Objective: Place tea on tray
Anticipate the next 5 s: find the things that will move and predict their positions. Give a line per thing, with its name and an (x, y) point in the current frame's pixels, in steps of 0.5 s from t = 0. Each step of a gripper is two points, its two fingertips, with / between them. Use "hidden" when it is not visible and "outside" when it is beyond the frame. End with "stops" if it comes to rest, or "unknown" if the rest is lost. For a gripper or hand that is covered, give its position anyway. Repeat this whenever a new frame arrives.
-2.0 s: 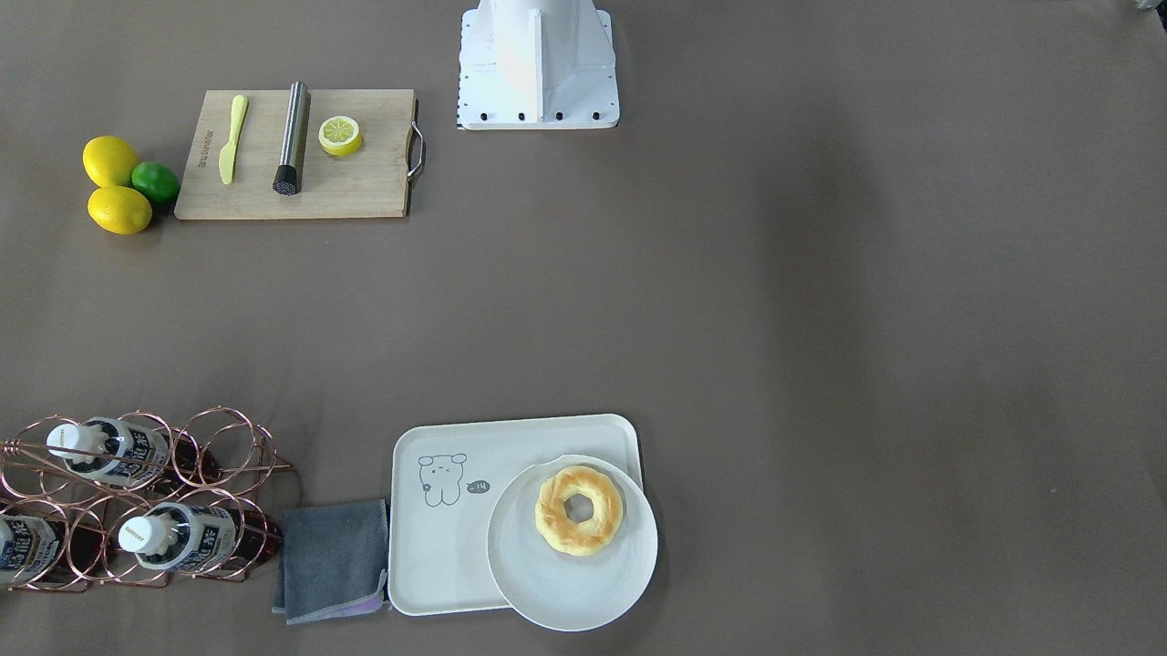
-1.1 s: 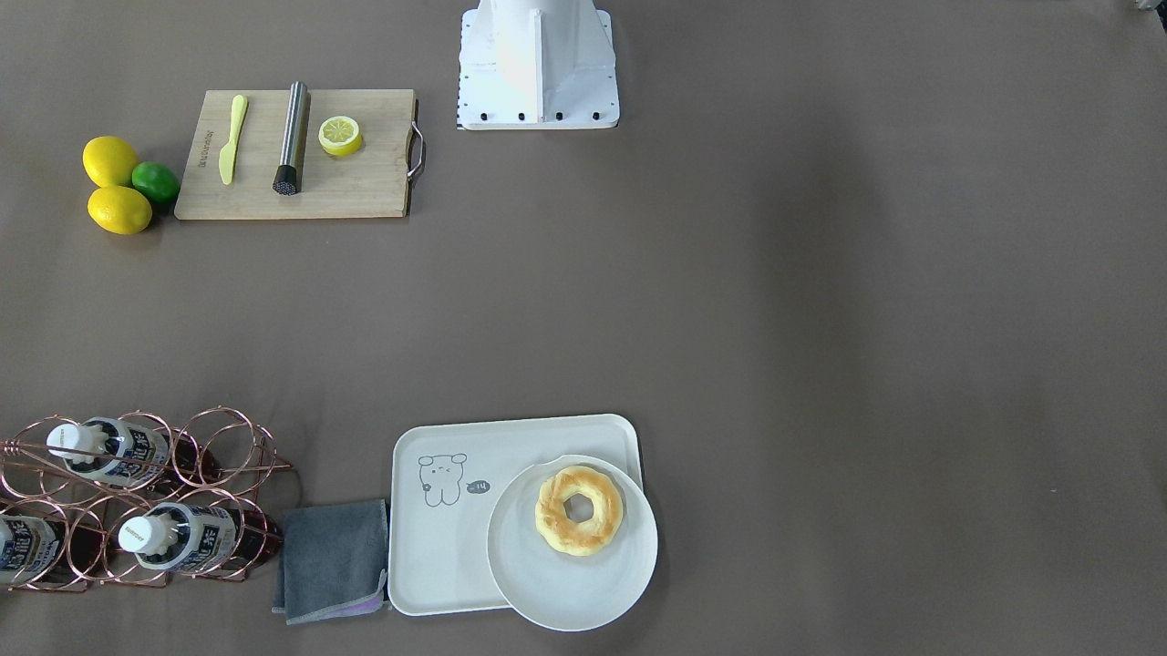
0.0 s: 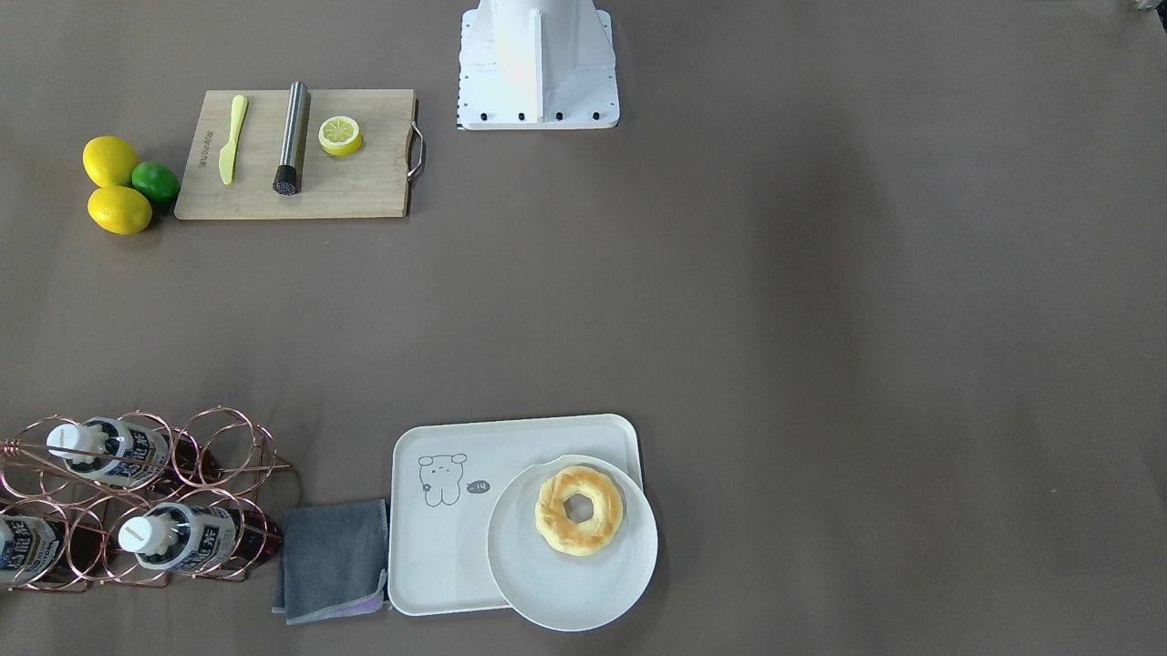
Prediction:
tea bottle with white cap: (131, 454) (131, 454) (131, 454) (131, 454) (131, 454) (131, 454) (131, 454) (131, 454) (119, 450) (104, 446) (83, 434)
robot's left gripper: outside outside outside/(1165, 238) outside/(1110, 248) outside/(1104, 248) stops
robot's right gripper: outside outside outside (67, 361)/outside (112, 422)/(23, 429) (110, 432)/(31, 439) (100, 437)/(44, 441) (99, 437)/(46, 442) (96, 441)/(61, 444) (47, 436)/(11, 440) outside

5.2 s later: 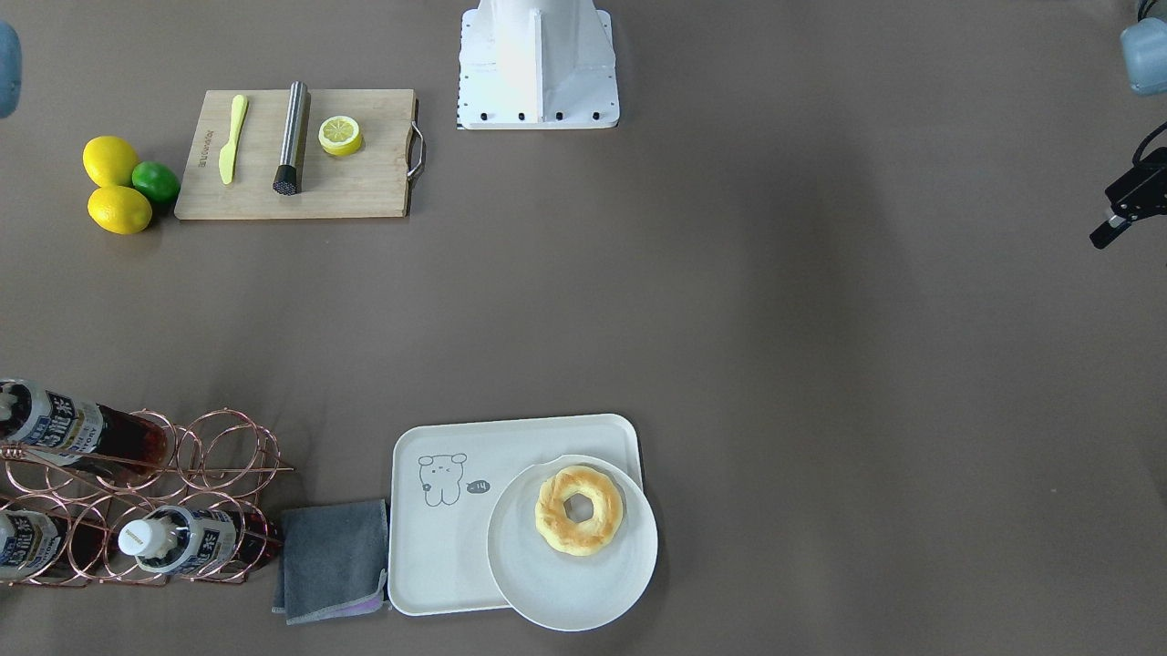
tea bottle with white cap: (77, 430) (220, 374) (334, 334) (434, 302) (533, 270) (555, 262) stops
robot's left gripper: (1165, 272)/(1094, 245) (1154, 273)/(1083, 245) (1154, 273)/(1082, 245) (1153, 272)/(1082, 244) (1152, 272)/(1081, 243) (1153, 272)/(1081, 243) (1152, 272)/(1081, 243) (1149, 270)/(1079, 242) (1070, 274)/(1002, 245) (877, 278)/(808, 256) (709, 225)/(631, 213)
robot's right gripper: outside (213, 315)/(176, 317) (481, 259)/(451, 259) (558, 221)/(531, 220) (565, 219)/(538, 218) (565, 219)/(538, 218) (568, 216)/(535, 215) (587, 202)/(510, 201) (479, 256)/(395, 255) (287, 320)/(199, 326) (75, 317)/outside

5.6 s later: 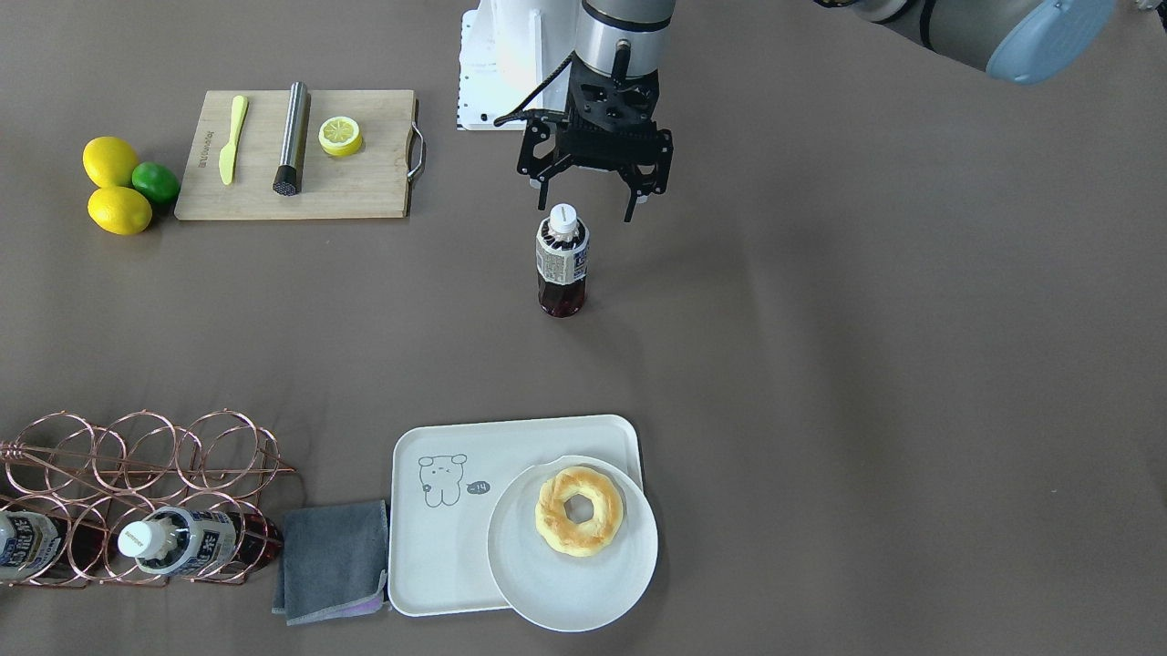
tea bottle with white cap: (562, 264) (562, 264) (562, 264) (562, 264) (562, 264) (559, 265) (548, 269) (538, 273) (509, 303) (457, 376) (440, 425)
robot's left gripper: (624, 217)/(547, 205) (620, 233)/(543, 224) (607, 232)/(532, 224) (593, 227)/(525, 221) (591, 229)/(532, 224) (581, 230)/(541, 227) (572, 225)/(545, 222) (546, 234)/(517, 231) (469, 314)/(437, 313) (417, 438)/(383, 438) (421, 471)/(387, 472)

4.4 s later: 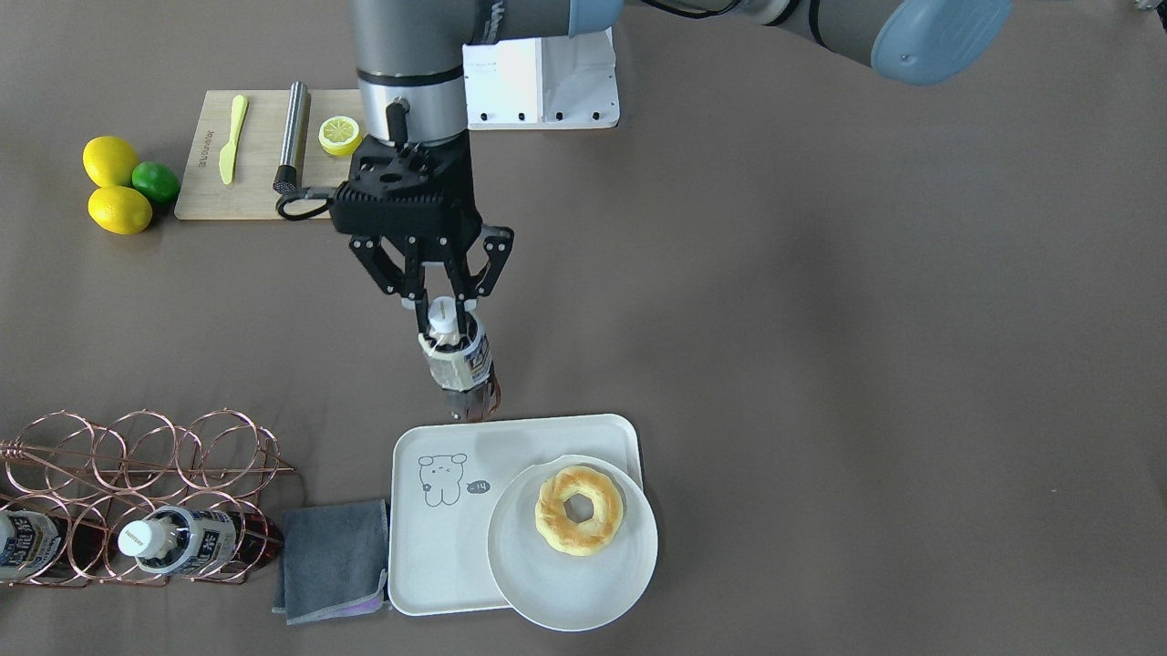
tea bottle with white cap: (461, 363) (444, 412) (428, 461) (425, 480) stops
robot's left gripper: (427, 410)/(393, 410) (421, 471)/(387, 472) (413, 458)/(380, 459) (412, 455)/(380, 455) (421, 453)/(370, 452) (430, 449)/(338, 446) (474, 411)/(373, 405) (712, 319)/(623, 308) (1057, 292)/(966, 273) outside outside

